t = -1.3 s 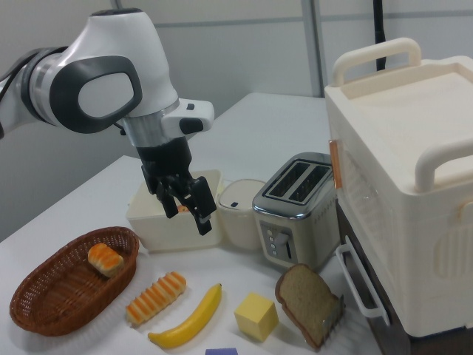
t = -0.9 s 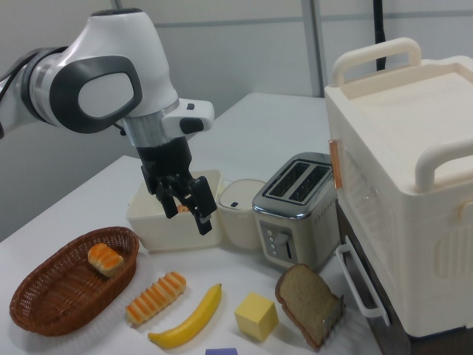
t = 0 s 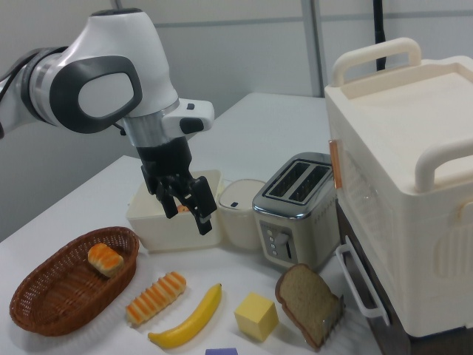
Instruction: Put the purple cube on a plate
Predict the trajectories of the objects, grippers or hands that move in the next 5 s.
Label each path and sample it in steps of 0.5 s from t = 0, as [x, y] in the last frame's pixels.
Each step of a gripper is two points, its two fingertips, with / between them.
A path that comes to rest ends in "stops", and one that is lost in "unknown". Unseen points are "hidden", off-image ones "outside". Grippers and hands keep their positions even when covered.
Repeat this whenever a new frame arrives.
gripper: [206, 232]/[176, 217] [206, 232]/[176, 217] [206, 232]/[176, 217] [206, 232]/[176, 217] [196, 262]/[166, 246] [216, 335]/[188, 312] outside/[215, 349] outside/[218, 353] outside/[202, 345] outside outside

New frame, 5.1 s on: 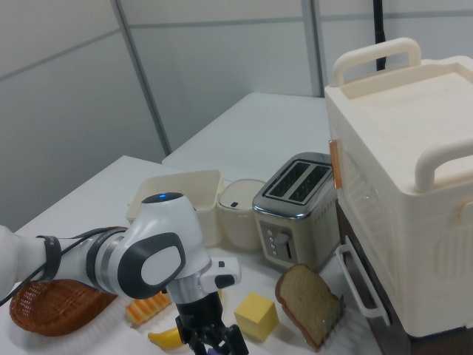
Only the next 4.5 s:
purple cube: [222, 352] [235, 352] [249, 351] hidden hidden hidden hidden hidden hidden hidden
gripper: outside outside outside outside outside outside outside outside [257, 299]/[234, 279] [216, 235]/[194, 217]

